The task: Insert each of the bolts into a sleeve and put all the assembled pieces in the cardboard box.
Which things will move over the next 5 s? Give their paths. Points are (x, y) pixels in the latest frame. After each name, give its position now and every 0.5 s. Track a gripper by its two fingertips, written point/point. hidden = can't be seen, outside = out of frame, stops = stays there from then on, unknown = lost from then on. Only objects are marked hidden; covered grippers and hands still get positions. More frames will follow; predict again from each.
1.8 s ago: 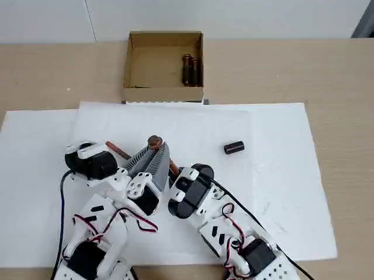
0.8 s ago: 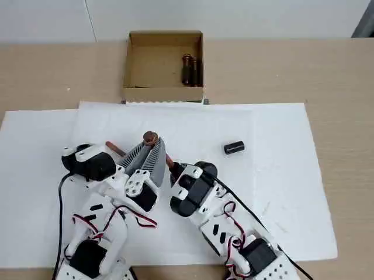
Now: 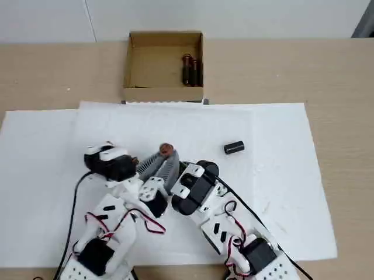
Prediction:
copper-colored bolt: (176, 163) (181, 171) (183, 176) (199, 167) (226, 159) (226, 102) (201, 70) hidden hidden (175, 73) (175, 73)
black sleeve: (181, 171) (181, 171) (181, 173) (197, 164) (224, 156) (225, 98) (200, 67) hidden hidden (173, 69) (174, 69)
left gripper: (165, 151)/(176, 150) (169, 158)/(180, 159) (166, 154)/(189, 161) (140, 140)/(150, 142) (116, 143)/(121, 144) (110, 145)/(114, 146) (111, 145)/(116, 146) (113, 147)/(117, 148) stops
right gripper: (174, 173)/(185, 164) (174, 173)/(185, 164) (174, 175)/(185, 166) (189, 166)/(201, 158) (216, 157)/(229, 152) (217, 104)/(231, 99) (193, 72)/(206, 66) (173, 67)/(185, 60) (167, 70)/(184, 61) (175, 77)/(197, 63) (200, 103)/(220, 90)

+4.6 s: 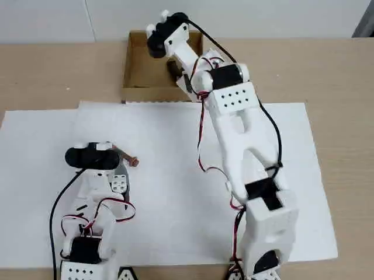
left gripper: (113, 148)/(118, 149) (113, 148)/(118, 149) (113, 148)/(118, 149) (113, 148)/(118, 149) (113, 148)/(118, 149) (111, 148)/(116, 149) (107, 148)/(112, 149) (103, 148)/(108, 149) (101, 150)/(106, 150) (93, 140)/(100, 140) (95, 136)/(109, 135)
right gripper: (178, 80)/(200, 66) (205, 108)/(225, 96) (225, 148)/(227, 128) (228, 151)/(228, 133) (231, 154)/(229, 138) (234, 152)/(233, 137) (236, 146)/(239, 133) (239, 141)/(246, 128) (255, 163)/(264, 152) (271, 190)/(282, 182) (278, 197)/(290, 190)

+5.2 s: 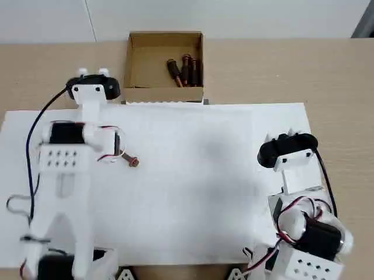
copper-colored bolt: (123, 154) (123, 154) (123, 154) (123, 154) (122, 153) (122, 146) (117, 132) (97, 132) (100, 136) (102, 139) (102, 139)
left gripper: (99, 139)/(117, 136) (105, 144)/(123, 140) (111, 149)/(128, 143) (117, 155)/(134, 147) (117, 157)/(126, 153) (117, 152)/(127, 147) (120, 137)/(123, 130) (101, 136)/(103, 128) (98, 140)/(110, 129) (93, 137)/(110, 135) (89, 126)/(102, 147)

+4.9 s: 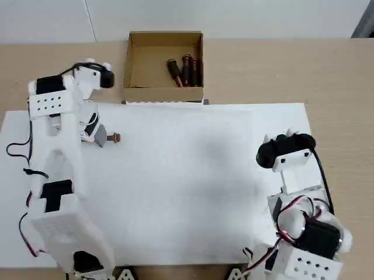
copper-colored bolt: (102, 139) (102, 139) (102, 139) (101, 141) hidden hidden hidden (162, 125) (130, 136) (129, 144) (149, 149)
black sleeve: hidden hidden hidden hidden hidden hidden hidden hidden hidden (198, 171) (186, 175)
white foam sheet: (162, 181) (162, 181) (162, 181) (162, 181) (162, 181) (162, 181) (162, 181) (162, 181) (158, 181) (154, 182) (152, 182)
left gripper: (88, 126)/(102, 146) (96, 128)/(103, 150) (103, 128)/(110, 146) (108, 132)/(112, 144) (118, 118)/(122, 124) (132, 109)/(139, 114) (147, 113)/(156, 116) (162, 117)/(174, 119) (122, 125)/(134, 123) (115, 133)/(128, 130) (136, 139)/(148, 136)
right gripper: (279, 197)/(291, 190) (278, 198)/(290, 191) (278, 198)/(290, 191) (278, 198)/(290, 191) (279, 196)/(291, 189) (276, 190)/(289, 185) (272, 182)/(285, 178) (268, 174)/(282, 172) (233, 170)/(246, 166) (198, 172)/(210, 164) (178, 177)/(191, 168)

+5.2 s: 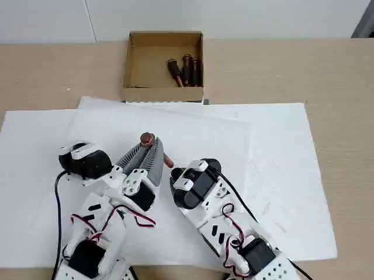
copper-colored bolt: (158, 151) (162, 154) (171, 164) (180, 175) hidden hidden (224, 161) (224, 137) (206, 94) (187, 60) (182, 62)
black sleeve: (181, 177) (181, 177) (181, 177) (180, 177) hidden hidden (223, 158) (223, 135) (205, 92) (186, 57) (181, 58)
left gripper: (146, 141)/(158, 138) (151, 143)/(163, 141) (160, 153)/(172, 153) (168, 163)/(180, 164) (165, 156)/(183, 159) (151, 149)/(166, 152) (133, 149)/(137, 150) (130, 153)/(134, 155) stops
right gripper: (172, 179)/(185, 170) (172, 179)/(185, 170) (173, 179)/(185, 170) (173, 179)/(184, 170) (173, 179)/(185, 170) (188, 172)/(201, 164) (214, 158)/(227, 152) (215, 136)/(229, 131) (199, 97)/(213, 91) (182, 63)/(193, 57) (177, 64)/(196, 51)

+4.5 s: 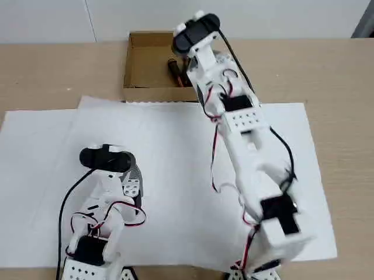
copper-colored bolt: (175, 73) (171, 75) (167, 76) (158, 81) (153, 83) stops
black sleeve: (174, 69) (169, 70) (165, 71) (155, 78) (151, 82) stops
copper-colored bolt: (187, 60) (182, 62) (177, 64) stops
black sleeve: (186, 57) (181, 58) (177, 59) stops
right gripper: (182, 63)/(193, 57) (177, 64)/(196, 51) (173, 64)/(199, 45) (178, 60)/(204, 39) (202, 49)/(230, 30) (241, 55)/(260, 45) (265, 84)/(277, 81) (266, 121)/(276, 120) (251, 152)/(258, 150) (243, 171)/(249, 169) (242, 173)/(248, 171)

